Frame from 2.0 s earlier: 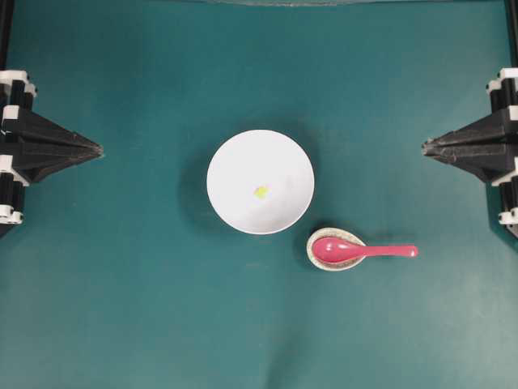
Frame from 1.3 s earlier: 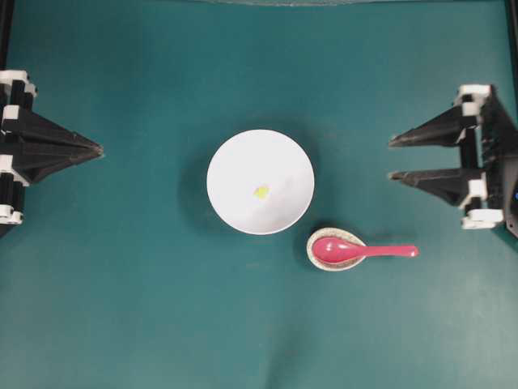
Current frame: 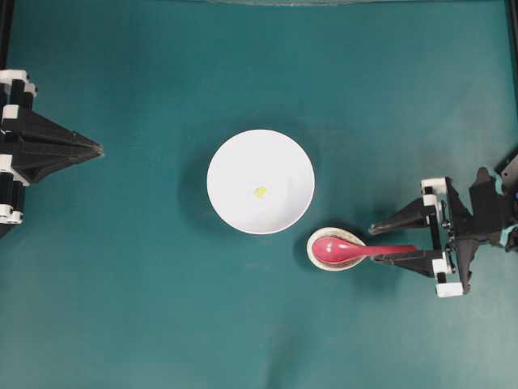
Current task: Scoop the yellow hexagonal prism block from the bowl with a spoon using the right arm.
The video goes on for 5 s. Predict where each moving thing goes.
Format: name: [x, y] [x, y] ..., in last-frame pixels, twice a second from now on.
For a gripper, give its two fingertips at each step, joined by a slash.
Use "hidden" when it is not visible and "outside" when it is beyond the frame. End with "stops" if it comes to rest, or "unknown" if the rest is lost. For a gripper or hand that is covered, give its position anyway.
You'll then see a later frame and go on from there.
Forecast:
red plastic spoon: [361, 250] [361, 250] [361, 250] [361, 250] [361, 250] [361, 251] [361, 247] [356, 228] [338, 207] [321, 190] [310, 186]
robot's left gripper: [97, 153]/[96, 161] [97, 153]/[96, 162] [99, 154]/[98, 162] [100, 154]/[99, 162] [100, 154]/[99, 162] [101, 155]/[100, 163] [108, 156]/[107, 164] [102, 154]/[102, 163] [99, 156]/[98, 164] [103, 160]/[102, 168] [102, 160]/[101, 168]
robot's right gripper: [394, 252]/[390, 205] [392, 256]/[390, 209] [389, 257]/[388, 211] [391, 257]/[389, 214] [390, 258]/[389, 215] [390, 251]/[389, 222] [394, 247]/[392, 218] [387, 231]/[386, 201] [372, 214]/[371, 185] [353, 196]/[351, 166] [332, 190]/[330, 161]

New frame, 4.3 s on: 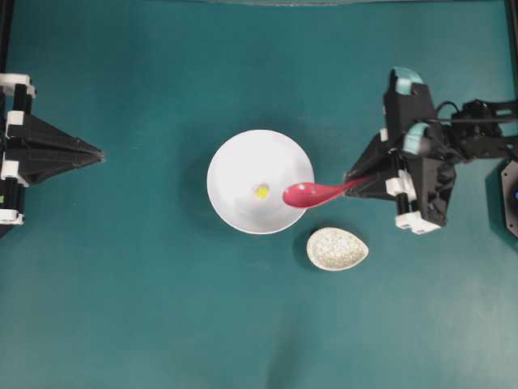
red plastic spoon: [325, 191] [314, 188] [304, 184] [300, 185] [297, 186] [283, 181] [269, 176] [264, 173] [271, 173] [269, 173] [285, 165]
yellow hexagonal block: [261, 192] [261, 192] [261, 192] [261, 192] [258, 191] [246, 184] [233, 176] [229, 171] [242, 172] [239, 172] [252, 164]
robot's right gripper: [361, 200]/[360, 170] [338, 197]/[335, 167] [326, 188]/[326, 159] [324, 190]/[324, 162] [321, 193]/[322, 165] [310, 192]/[312, 165] [286, 181]/[288, 153] [286, 179]/[289, 152] [296, 186]/[299, 158] [298, 190]/[299, 160] [312, 178]/[312, 146]

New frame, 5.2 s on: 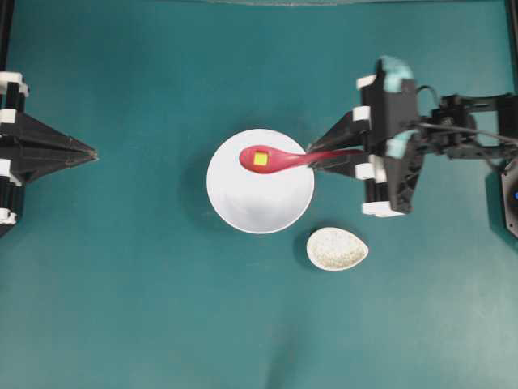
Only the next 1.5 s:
red plastic spoon: [295, 159] [308, 152] [311, 154] [313, 157]
yellow hexagonal block: [261, 159] [273, 151] [276, 154] [278, 157]
robot's right gripper: [324, 173]/[324, 140] [340, 168]/[340, 133] [340, 171]/[340, 137] [342, 173]/[342, 139]

